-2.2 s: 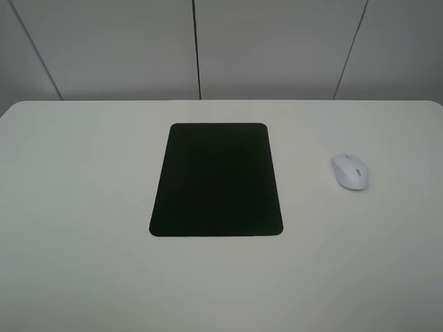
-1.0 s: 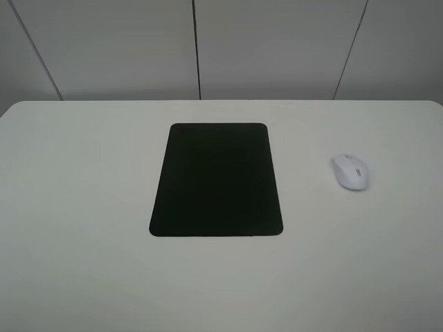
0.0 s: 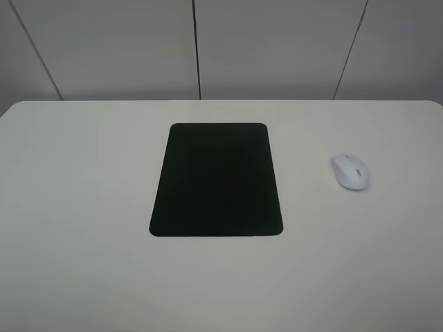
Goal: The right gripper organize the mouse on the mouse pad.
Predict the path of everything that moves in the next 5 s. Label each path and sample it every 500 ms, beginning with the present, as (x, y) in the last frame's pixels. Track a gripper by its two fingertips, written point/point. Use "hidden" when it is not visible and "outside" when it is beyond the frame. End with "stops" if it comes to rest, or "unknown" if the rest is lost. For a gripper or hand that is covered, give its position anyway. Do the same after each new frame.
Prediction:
right gripper: outside outside (414, 115)/(442, 112) (361, 127)/(410, 121) (347, 145)/(394, 139) (340, 160)/(384, 156) (334, 170)/(376, 166) (332, 174)/(373, 171) (331, 175)/(373, 172) (334, 175)/(372, 172) (338, 176)/(370, 172)

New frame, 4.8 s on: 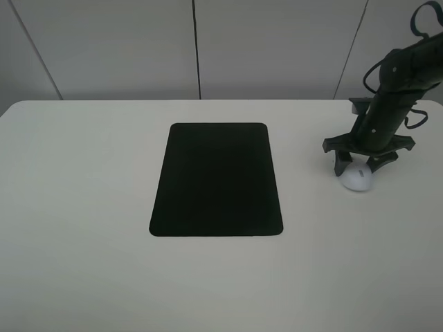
white computer mouse: (355, 174) (355, 174) (350, 167) (330, 140) (282, 135) (232, 131) (225, 144) (223, 150) (221, 154) (223, 158) (224, 159)
right gripper: (338, 176)/(370, 172) (338, 176)/(370, 172) (333, 169)/(365, 166) (312, 144)/(345, 141) (265, 139)/(298, 136) (217, 134)/(249, 132) (209, 147)/(241, 146) (208, 154)/(239, 152) (206, 157)/(237, 156) (208, 160)/(238, 159) (208, 161)/(239, 160)

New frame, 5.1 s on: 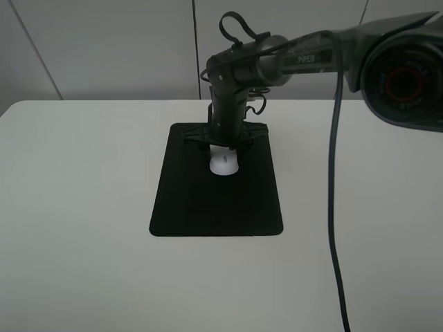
right gripper: (208, 161)/(239, 160) (206, 160)/(244, 159) (223, 137)/(261, 134) (242, 115)/(279, 110) (302, 117)/(343, 114) (359, 118)/(405, 118) outside outside outside outside outside

